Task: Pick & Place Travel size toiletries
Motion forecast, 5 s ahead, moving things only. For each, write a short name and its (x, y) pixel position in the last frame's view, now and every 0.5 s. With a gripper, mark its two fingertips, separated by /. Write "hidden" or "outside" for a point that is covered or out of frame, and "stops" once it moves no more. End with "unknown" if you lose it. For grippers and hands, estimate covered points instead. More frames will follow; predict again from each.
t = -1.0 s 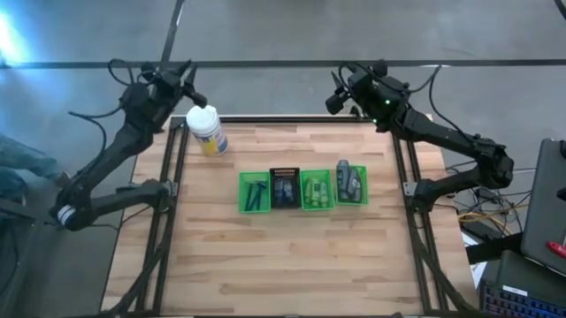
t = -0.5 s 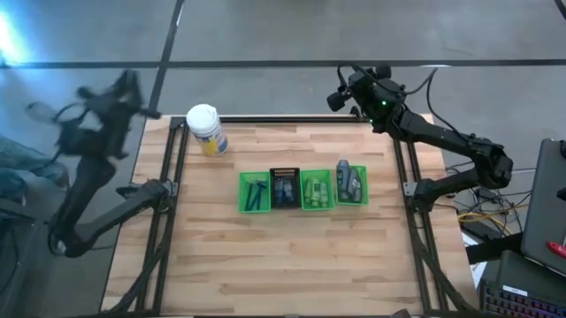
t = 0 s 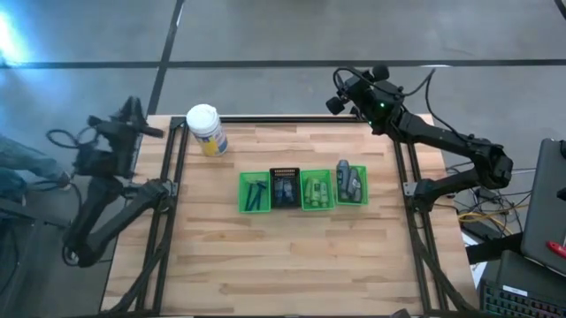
robot's left gripper: (142, 93)/(146, 94) (157, 111)/(160, 111) (160, 113)/(164, 113) (156, 122)/(160, 122) (165, 122)/(168, 122) stops
robot's right gripper: (337, 73)/(346, 66) (338, 75)/(345, 70) (339, 74)/(343, 71) (340, 74)/(342, 72) (339, 75)/(343, 72) (338, 76)/(344, 71) (342, 90)/(348, 81) (414, 93)/(426, 88) (428, 105)/(439, 106) (405, 123)/(412, 123) (406, 123)/(411, 124)

